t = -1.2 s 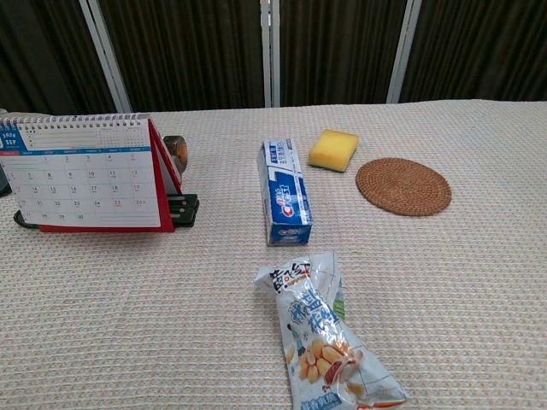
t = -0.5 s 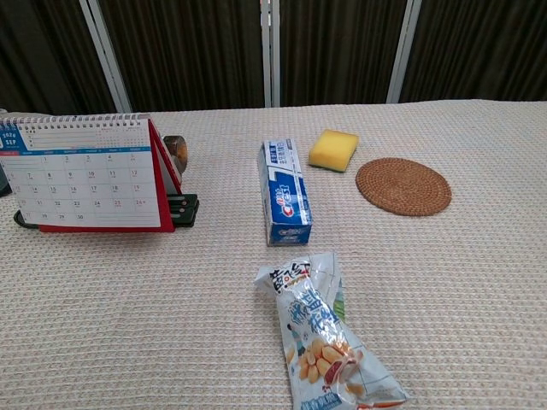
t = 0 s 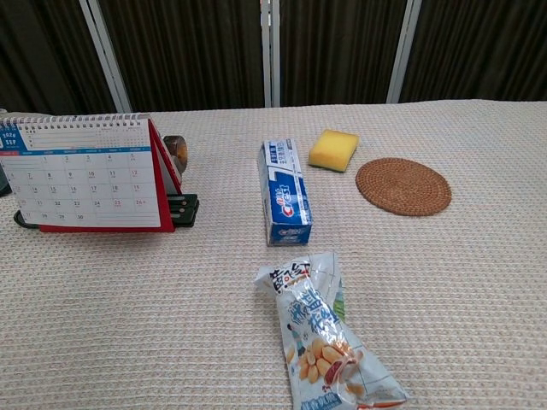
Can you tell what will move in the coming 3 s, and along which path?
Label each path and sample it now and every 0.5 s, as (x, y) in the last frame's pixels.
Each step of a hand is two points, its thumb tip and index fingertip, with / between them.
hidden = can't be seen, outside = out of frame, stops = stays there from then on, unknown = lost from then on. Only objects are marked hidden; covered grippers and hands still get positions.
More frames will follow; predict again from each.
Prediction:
white September calendar page: (82, 173) (82, 173) (80, 173) (79, 166) (80, 132) (85, 64) hidden
left robot hand: outside (9, 214)/(2, 210) (35, 212)/(29, 207) (48, 212)/(41, 200) (48, 198)/(43, 178) (55, 152)/(50, 133) (40, 49)/(12, 114)

